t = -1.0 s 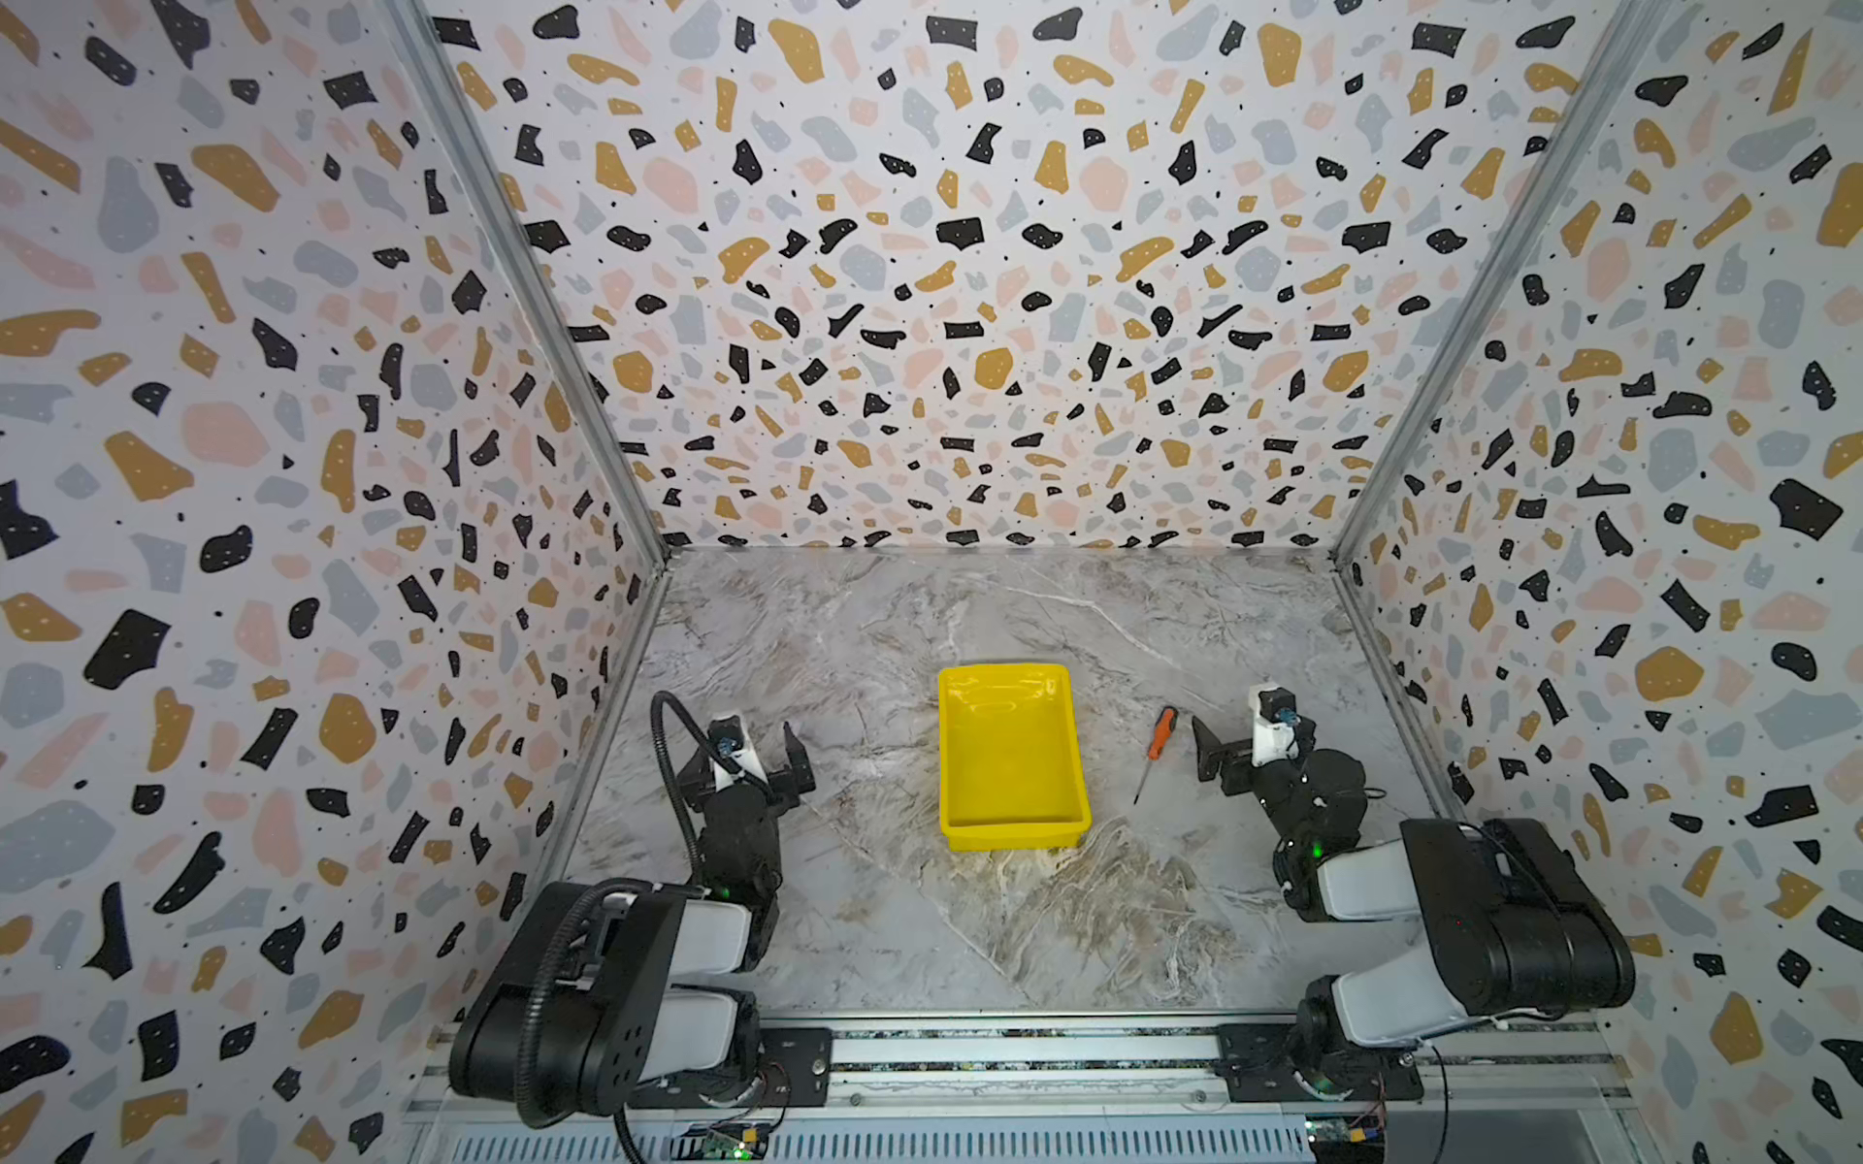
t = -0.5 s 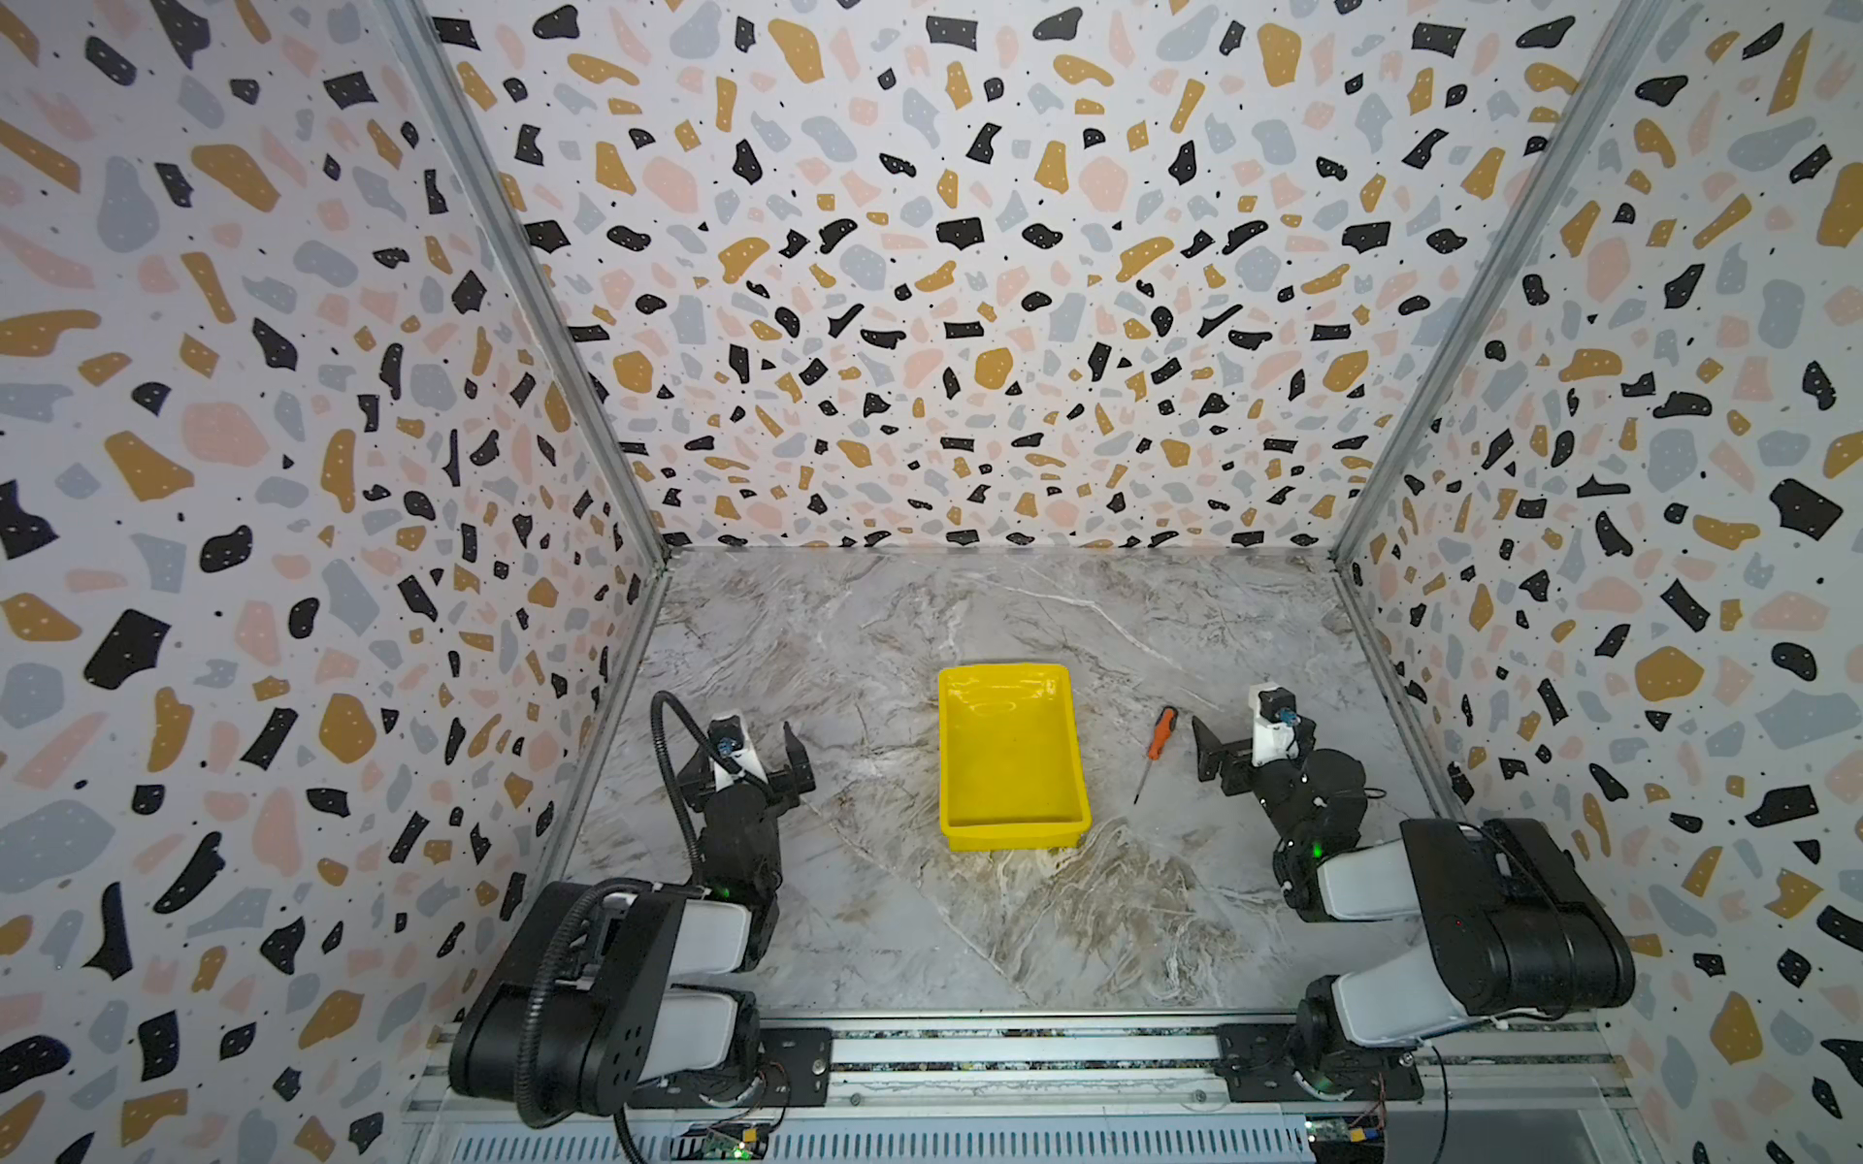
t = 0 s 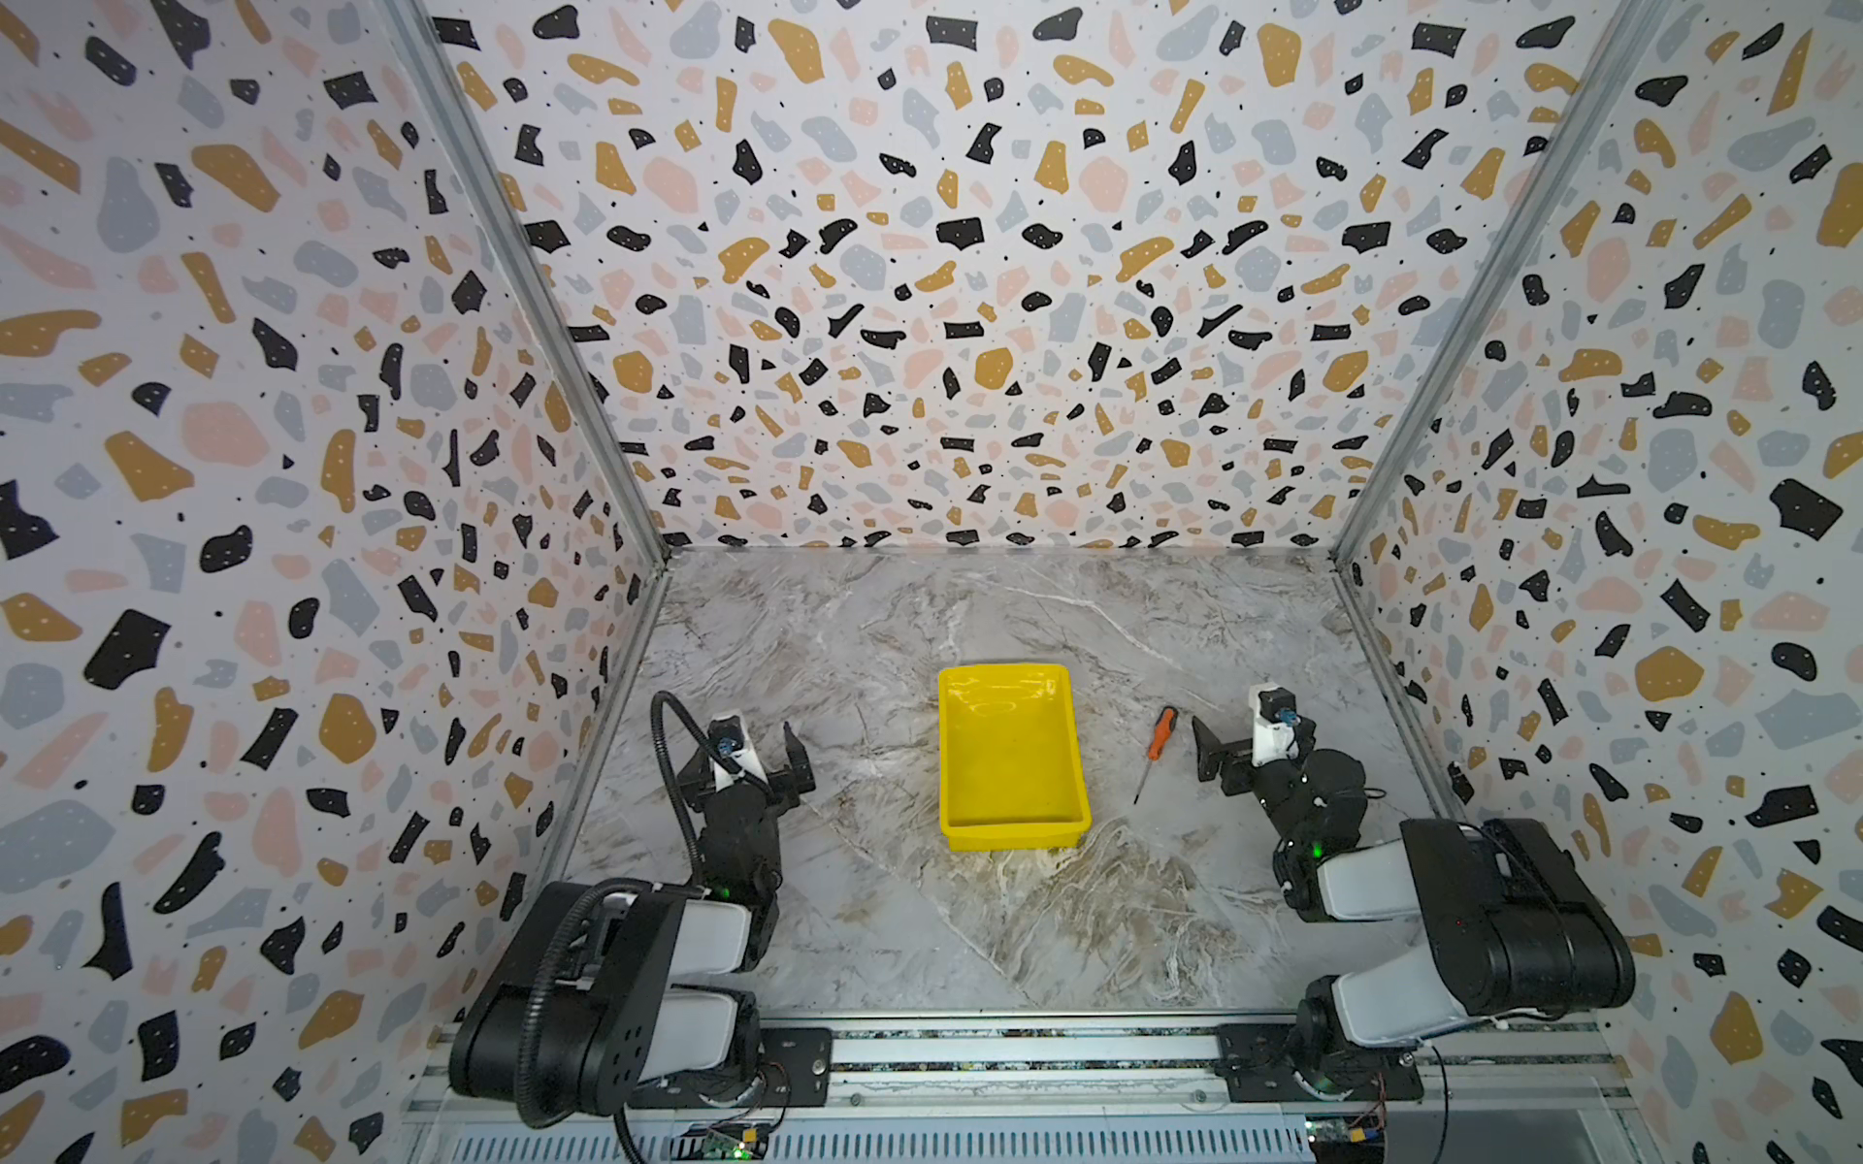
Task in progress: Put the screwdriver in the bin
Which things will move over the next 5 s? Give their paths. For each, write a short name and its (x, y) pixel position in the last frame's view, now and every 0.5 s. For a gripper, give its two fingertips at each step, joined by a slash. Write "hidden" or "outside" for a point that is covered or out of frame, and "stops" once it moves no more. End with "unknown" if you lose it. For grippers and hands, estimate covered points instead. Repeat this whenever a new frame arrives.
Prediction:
orange-handled screwdriver: (1156, 748) (1156, 748) (1156, 748) (1156, 748) (1156, 748) (1156, 748) (1156, 748) (1156, 748) (1171, 748) (1060, 750) (1012, 758)
right gripper: (1193, 716)/(1278, 707) (1196, 719)/(1281, 713) (1221, 667)/(1303, 678) (1201, 729)/(1275, 741) (1172, 738)/(1239, 751) (1138, 693)/(1199, 707) (1146, 720)/(1188, 732) (1153, 725)/(1179, 733) (1163, 727)/(1187, 731) (1051, 732)/(1072, 733) (1016, 717)/(1052, 717)

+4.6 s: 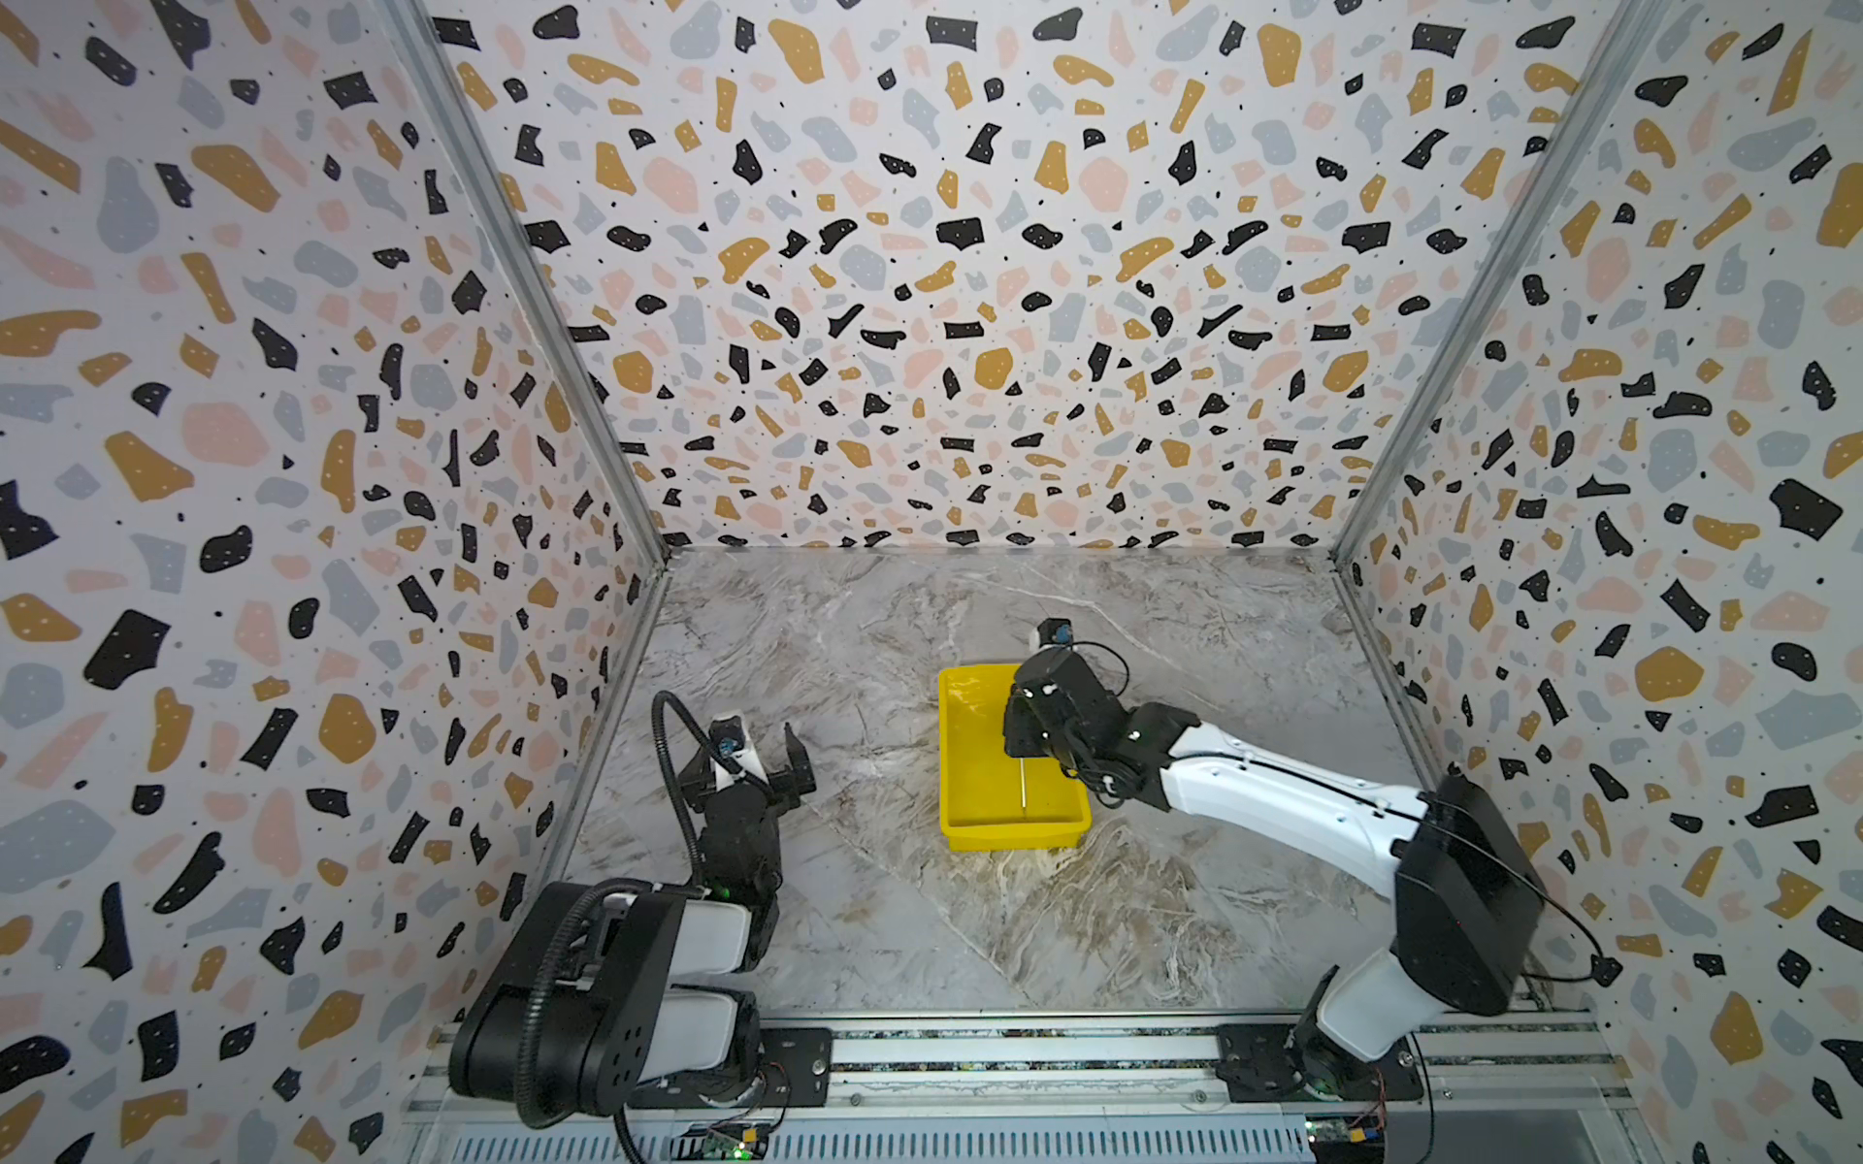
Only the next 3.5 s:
orange-handled screwdriver: (1025, 751) (1007, 760) (989, 770) stops
right gripper: (1016, 733)/(1036, 733) (1016, 712)/(1058, 712) (1016, 690)/(1080, 690) (1183, 694)/(1270, 699) (1203, 718)/(1287, 716) stops

